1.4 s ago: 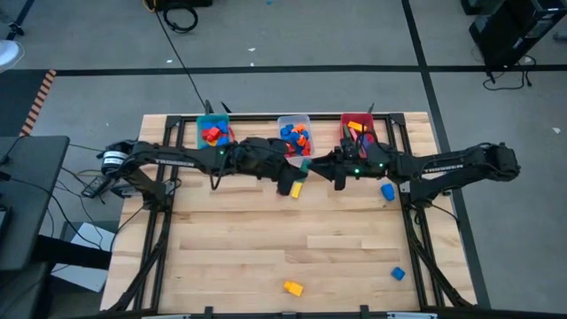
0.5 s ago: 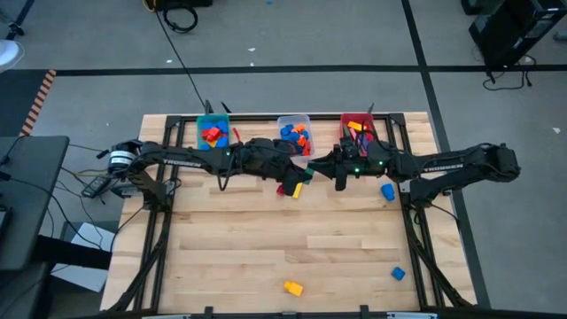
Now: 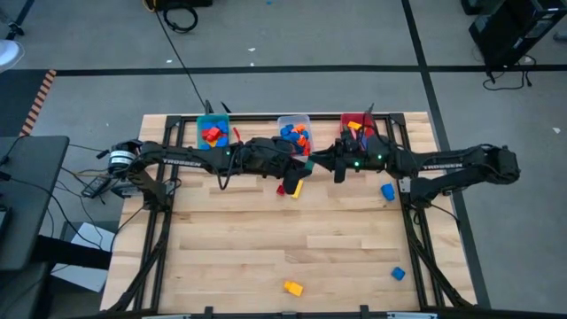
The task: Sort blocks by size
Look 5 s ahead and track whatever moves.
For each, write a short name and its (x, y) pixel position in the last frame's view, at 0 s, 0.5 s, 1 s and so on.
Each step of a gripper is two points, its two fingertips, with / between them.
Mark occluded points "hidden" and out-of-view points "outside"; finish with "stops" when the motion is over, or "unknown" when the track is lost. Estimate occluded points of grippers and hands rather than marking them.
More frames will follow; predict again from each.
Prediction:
long green block: (308, 167) (324, 154) (340, 142) (353, 131) (353, 133) (353, 134) (353, 136) (353, 136) (353, 136) (353, 136) hidden
large blue block: (387, 191) (387, 191) (387, 191) (387, 191) (387, 191) (387, 191) (387, 191) (387, 191) (377, 187) (330, 162) (319, 155)
robot's left gripper: (307, 165)/(311, 172) (302, 164)/(306, 170) (294, 167)/(299, 173) (294, 165)/(299, 172) (292, 167)/(297, 174) (292, 166)/(297, 172) (292, 169)/(297, 175) (292, 169)/(297, 175) (292, 169)/(297, 176) (296, 167)/(302, 173) (310, 163)/(313, 172)
robot's right gripper: (308, 157)/(309, 155) (311, 145)/(312, 143) (329, 119)/(331, 118) (358, 122)/(361, 121) (354, 129)/(364, 126) (375, 161)/(386, 156) (376, 185)/(388, 179) (380, 193)/(390, 186) (372, 192)/(377, 189) (325, 160)/(328, 157) (314, 156)/(315, 152)

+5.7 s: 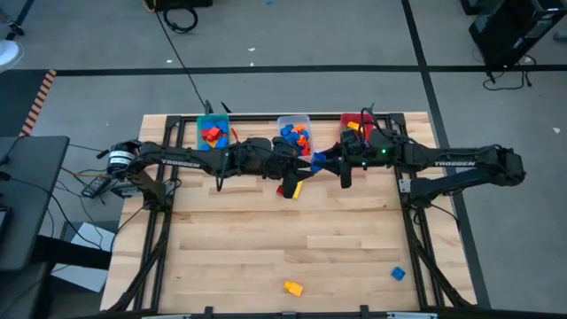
large blue block: (317, 162) (316, 164) (315, 166) (314, 167) (267, 125) (236, 126) (218, 126) (215, 126) stops
robot's left gripper: (311, 161)/(314, 170) (313, 163)/(315, 171) (319, 170)/(321, 178) (319, 169)/(320, 176) (273, 129)/(277, 134) (223, 134)/(229, 137) (206, 137)/(215, 142) (208, 132)/(218, 138) (206, 129)/(217, 136) (217, 144)/(226, 151) (220, 148)/(228, 155)
robot's right gripper: (313, 165)/(313, 159) (313, 171)/(313, 165) (309, 172)/(309, 166) (309, 172)/(309, 164) (315, 163)/(318, 156) (315, 170)/(320, 164) (314, 163)/(319, 159) (307, 166)/(312, 162) (271, 167)/(276, 157) (271, 188)/(279, 173) (277, 197)/(283, 183)

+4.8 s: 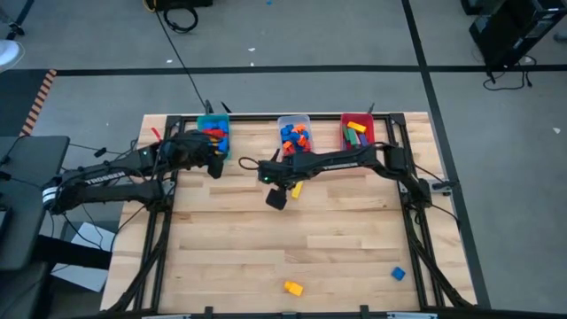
robot's left gripper: (220, 148)/(228, 155) (220, 148)/(228, 155) (220, 147)/(228, 154) (220, 148)/(228, 155) (221, 148)/(229, 155) (220, 146)/(228, 154) (221, 145)/(229, 153) (221, 145)/(229, 153) (220, 145)/(229, 152) (235, 153)/(242, 162) (265, 165)/(274, 174)
robot's right gripper: (275, 195)/(281, 180) (278, 198)/(284, 186) (278, 197)/(281, 190) (271, 178)/(275, 171) (284, 135)/(290, 130) (291, 146)/(297, 141) (288, 147)/(297, 139) (291, 150)/(297, 145) (294, 166)/(299, 160) (327, 176)/(331, 172) (352, 190)/(356, 185)

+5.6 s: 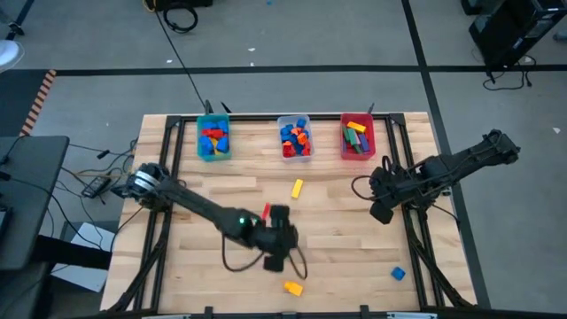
robot's left gripper: (294, 226)/(293, 241) (307, 268)/(303, 283) (302, 289)/(296, 303) (307, 287)/(302, 300) (307, 286)/(302, 300) (306, 283)/(302, 298) (303, 283)/(298, 299) (301, 286)/(296, 302) (292, 292)/(282, 306) (284, 282)/(275, 296) (276, 263)/(271, 277)

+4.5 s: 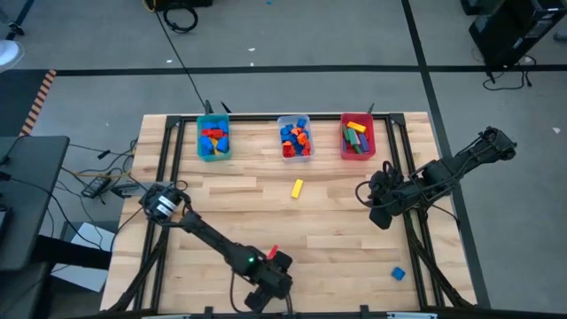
robot's left gripper: (284, 282)/(275, 296) (276, 263)/(271, 277) (275, 257)/(275, 267) (278, 240)/(279, 248) (290, 239)/(291, 252) (288, 237)/(293, 255) (275, 239)/(273, 257) (274, 242)/(268, 258) (273, 241)/(272, 249) (259, 198)/(260, 205) (215, 136)/(221, 140)
robot's right gripper: (366, 205)/(368, 199) (366, 204)/(368, 198) (365, 204)/(367, 198) (365, 204)/(367, 198) (365, 204)/(367, 198) (365, 204)/(367, 199) (365, 204)/(367, 198) (361, 206)/(363, 201) (361, 208)/(364, 202) (360, 209)/(362, 203) (354, 203)/(357, 198)

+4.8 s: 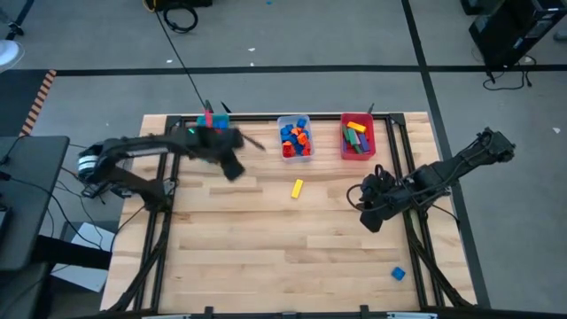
small blue block: (398, 273) (398, 273) (398, 273) (398, 273) (398, 273) (398, 273) (398, 273) (398, 273) hidden hidden (327, 194)
robot's left gripper: (231, 157)/(235, 163) (204, 120)/(214, 123) (208, 112)/(218, 116) (217, 106)/(227, 110) (221, 106)/(231, 111) (237, 117)/(247, 123) (253, 145)/(263, 151) (258, 168)/(268, 174) (258, 182)/(268, 189) (260, 189)/(268, 199) (272, 189)/(276, 203)
robot's right gripper: (357, 207)/(360, 201) (352, 196)/(356, 192) (350, 188)/(355, 185) (346, 189)/(352, 184) (339, 213)/(350, 204) (363, 245)/(376, 234) (382, 274)/(391, 259) (395, 282)/(401, 266) (401, 287)/(404, 275) (382, 268)/(385, 260) (326, 213)/(331, 208)

